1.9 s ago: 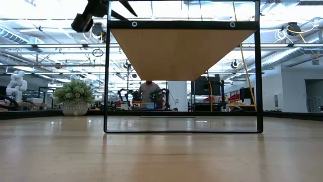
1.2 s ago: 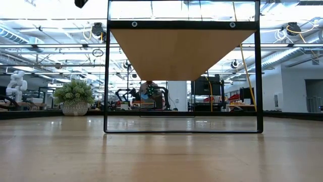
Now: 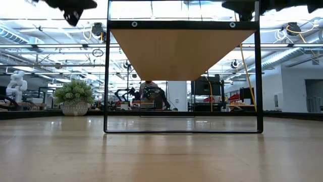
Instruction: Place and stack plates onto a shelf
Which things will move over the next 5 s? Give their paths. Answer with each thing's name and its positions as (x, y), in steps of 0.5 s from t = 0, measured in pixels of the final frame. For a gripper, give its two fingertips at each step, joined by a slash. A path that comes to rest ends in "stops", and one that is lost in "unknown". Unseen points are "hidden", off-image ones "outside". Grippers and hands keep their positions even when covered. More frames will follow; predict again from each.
robot's left gripper: (97, 3)/(97, 3) (89, 34)/(89, 34) (77, 37)/(77, 37) (69, 38)/(69, 38) (71, 46)/(71, 46) (72, 39)/(72, 39) (72, 39)/(72, 39) (72, 40)/(72, 39) (69, 38)/(69, 38) stops
robot's right gripper: (223, 5)/(223, 5) (232, 36)/(232, 36) (239, 50)/(239, 50) (240, 56)/(240, 56) (242, 54)/(242, 54) (249, 65)/(249, 65) (256, 61)/(256, 61) (259, 51)/(259, 51) stops

